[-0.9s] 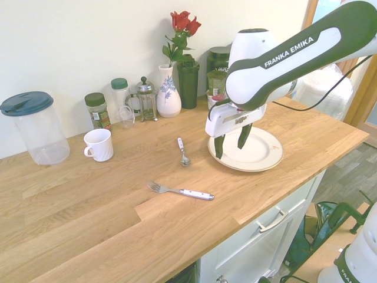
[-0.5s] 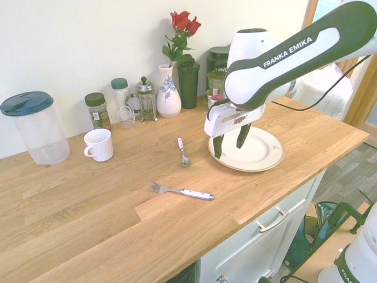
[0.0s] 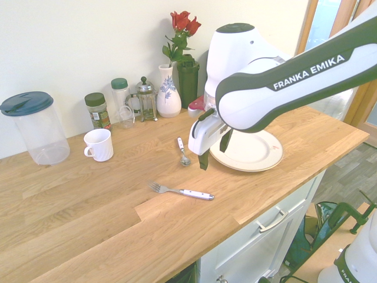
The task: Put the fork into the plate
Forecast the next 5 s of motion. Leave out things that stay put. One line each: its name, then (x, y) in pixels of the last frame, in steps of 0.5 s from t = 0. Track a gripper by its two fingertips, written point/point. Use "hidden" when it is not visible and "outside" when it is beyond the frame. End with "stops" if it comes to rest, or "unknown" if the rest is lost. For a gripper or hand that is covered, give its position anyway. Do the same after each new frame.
fork with white handle: (181, 191) (181, 191) (181, 191) (181, 191) (181, 191) (182, 191) (188, 182) (205, 160) (232, 149) stops
robot gripper: (204, 169)/(223, 152) (192, 187)/(208, 165) (191, 193)/(205, 173) (191, 198)/(202, 180) (191, 201)/(200, 186) (192, 197)/(197, 189) (196, 190)/(200, 183) (213, 167)/(217, 161) (240, 156)/(244, 151) stops

